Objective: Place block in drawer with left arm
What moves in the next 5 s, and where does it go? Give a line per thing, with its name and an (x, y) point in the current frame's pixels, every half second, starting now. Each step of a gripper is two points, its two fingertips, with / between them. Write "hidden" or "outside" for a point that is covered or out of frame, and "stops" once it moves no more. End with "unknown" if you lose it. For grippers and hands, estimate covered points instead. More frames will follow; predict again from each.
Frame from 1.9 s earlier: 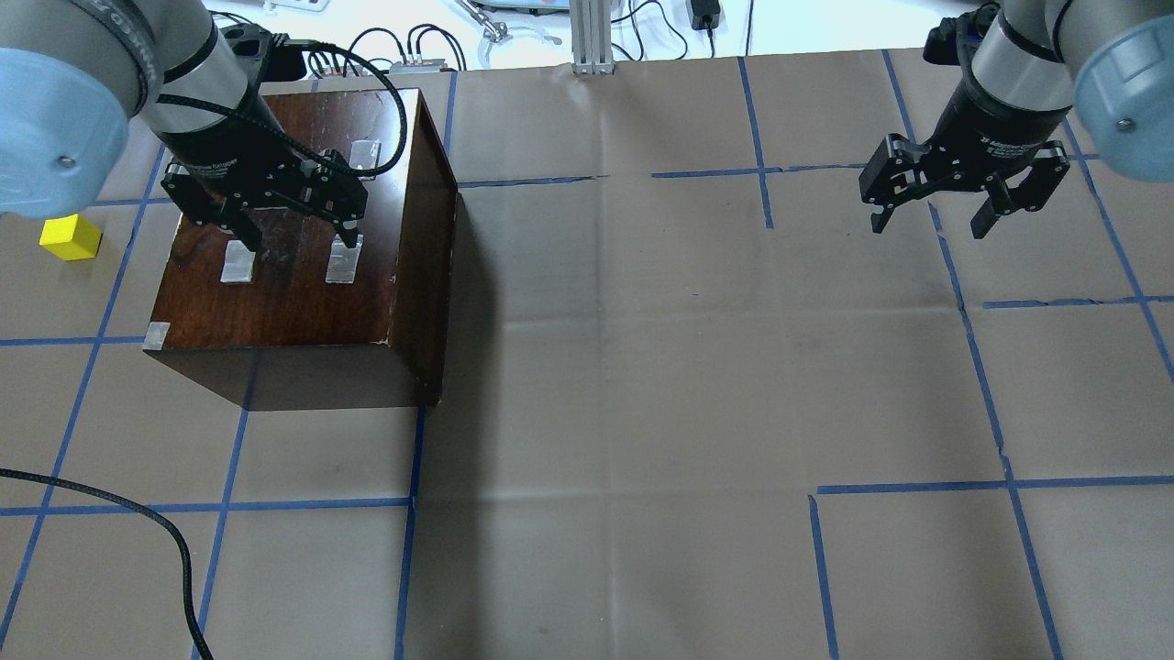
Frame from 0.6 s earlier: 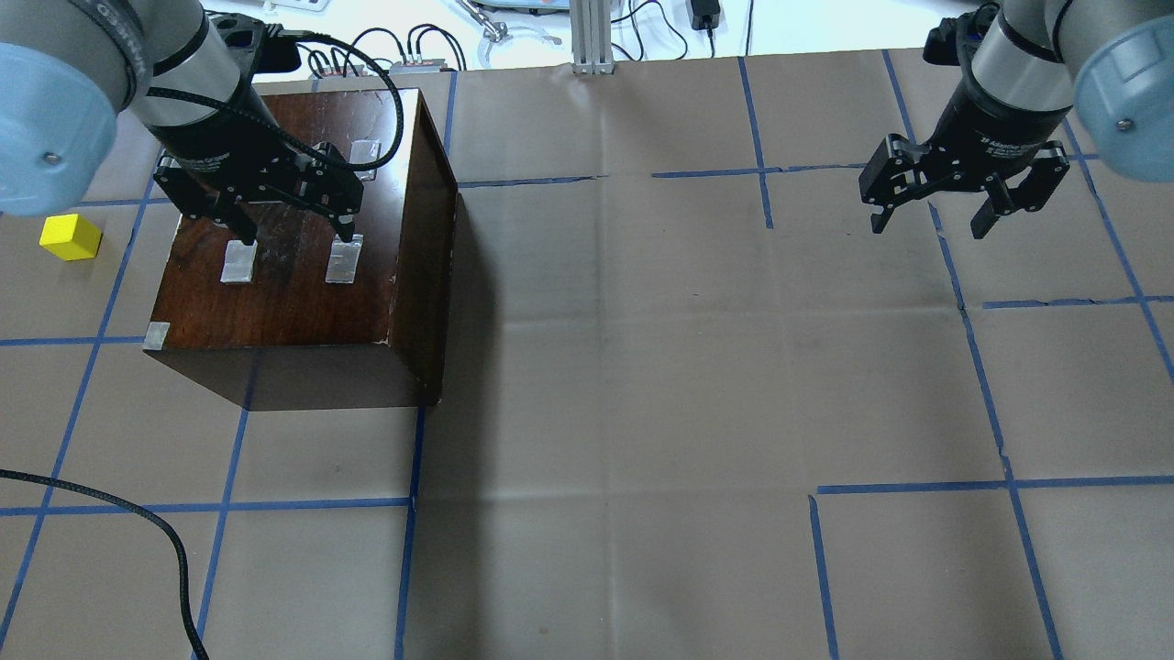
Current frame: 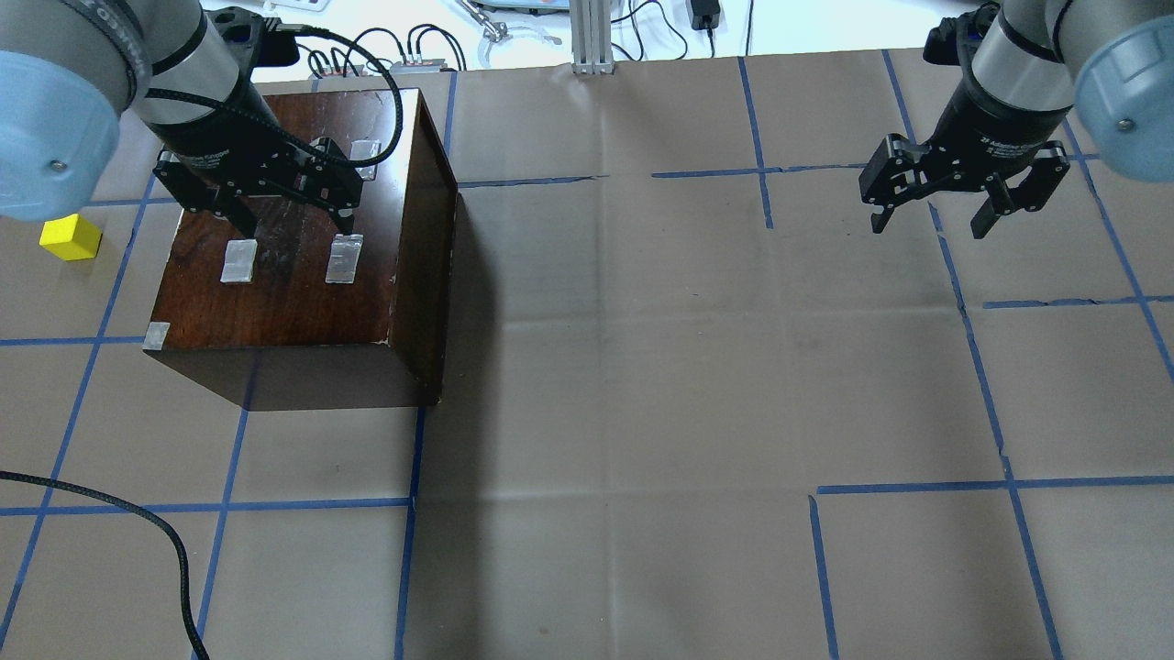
robot's left gripper: (256, 237)/(349, 236) (228, 219)/(321, 220) (118, 222)/(206, 216) (62, 219)/(134, 214) (85, 236)/(143, 228) (111, 253)/(162, 240) (131, 258)/(179, 244) (142, 252)/(188, 237) (149, 254)/(194, 239) (151, 258)/(195, 244) (146, 265)/(191, 252)

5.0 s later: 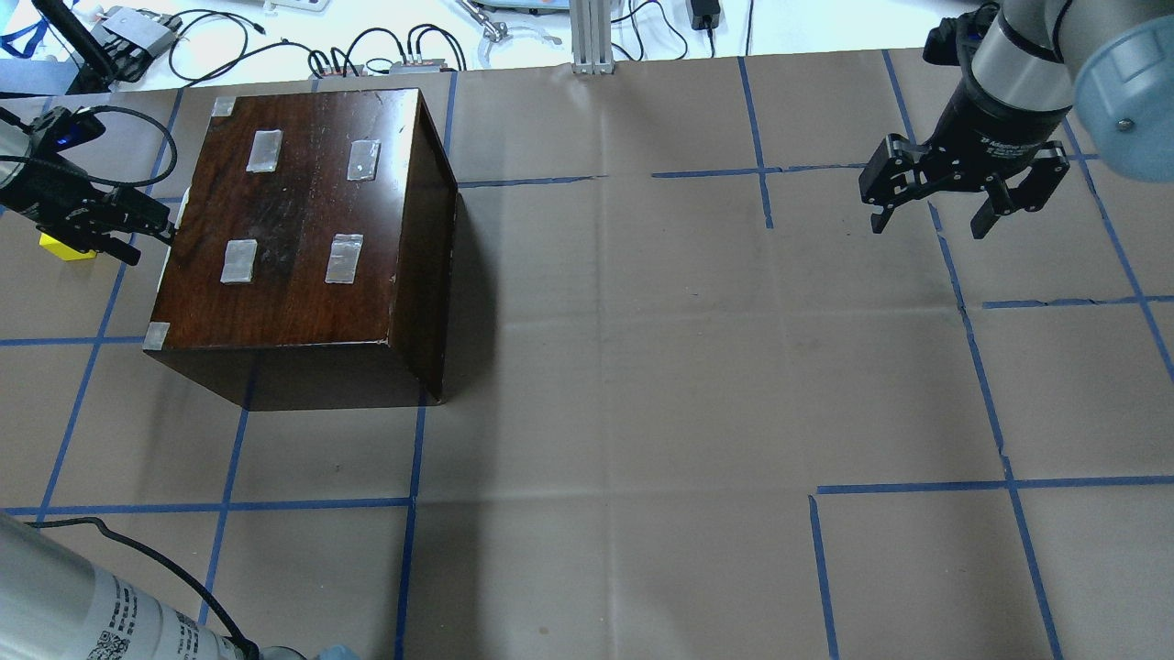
light wooden drawer: hidden hidden (213, 247) (195, 250) (181, 251) (161, 251) (144, 251) stops
robot's left gripper: (146, 264)/(191, 251) (129, 272)/(176, 263) (107, 280)/(157, 272) (82, 293)/(134, 286) (59, 298)/(112, 290) (43, 294)/(96, 287) (24, 294)/(78, 288) outside/(54, 268) outside/(34, 232) (6, 228)/(62, 225) (42, 231)/(94, 228)

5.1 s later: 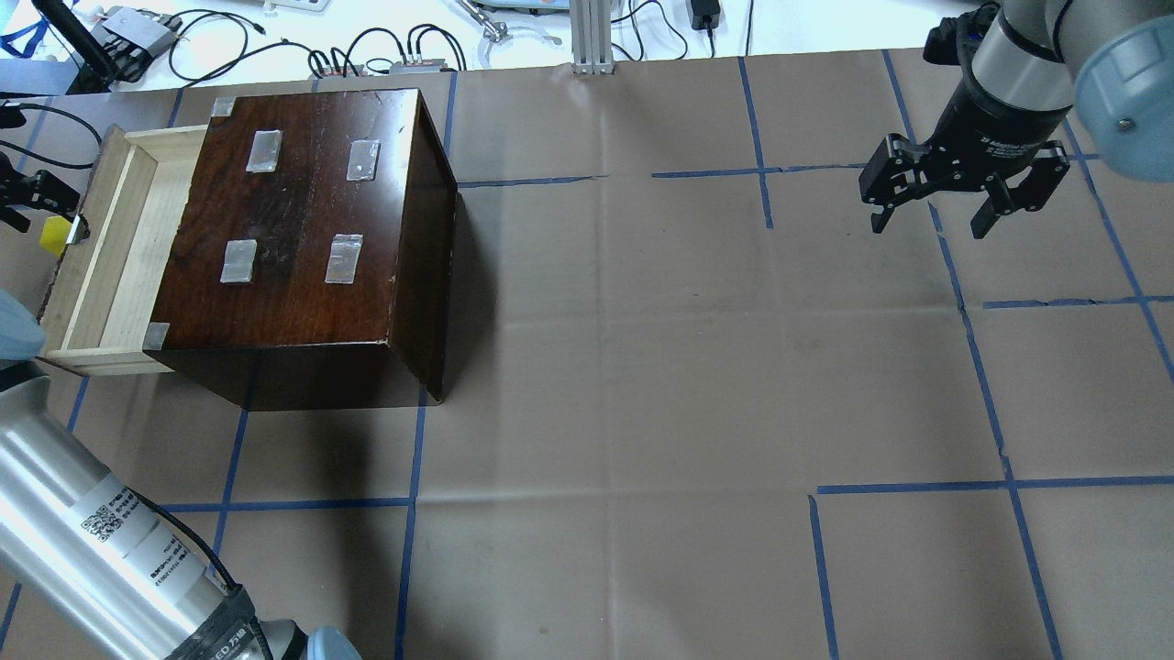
yellow block: (70, 236) (70, 236) (45, 222) (18, 206) (15, 208) (111, 238) (134, 238) (140, 240) (141, 240) (144, 244) (149, 247)
robot's left gripper: (48, 232)/(99, 229) (67, 240)/(111, 237) (64, 247)/(96, 246) outside/(7, 202) outside/(42, 207) (99, 243)/(141, 240) (136, 245)/(174, 242) (145, 247)/(181, 245) stops

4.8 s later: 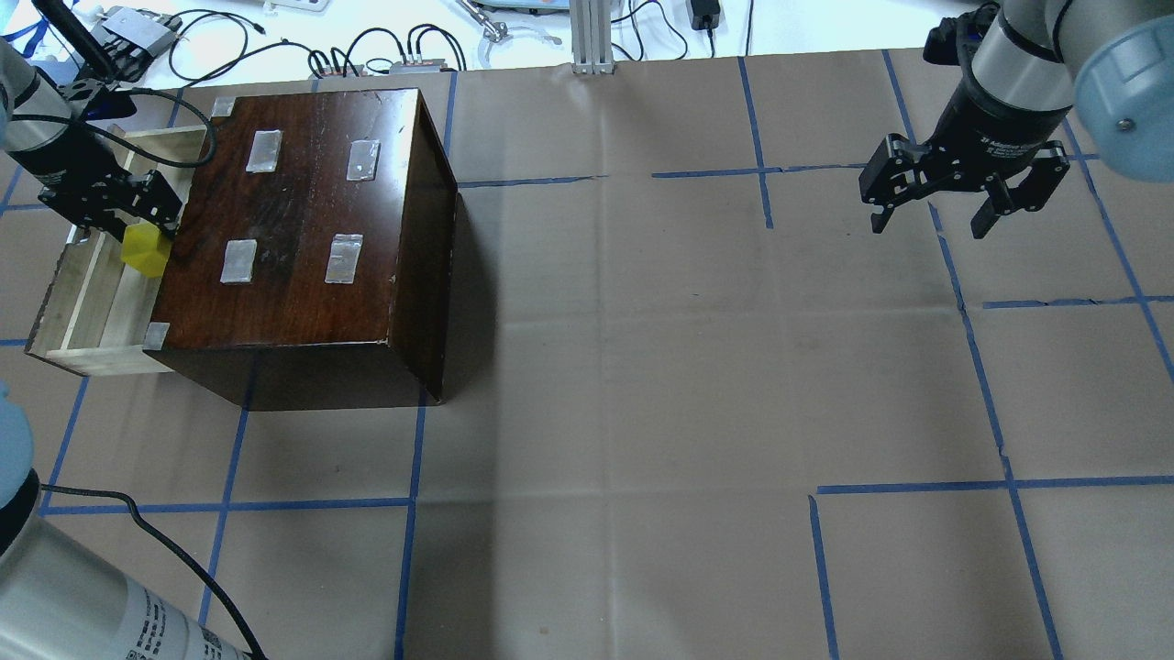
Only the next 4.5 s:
robot's left gripper: (143, 249)/(185, 246) (121, 232)/(174, 228) (76, 205)/(149, 202) (152, 194)/(236, 192) (278, 213)/(367, 214) (301, 219)/(391, 221) stops

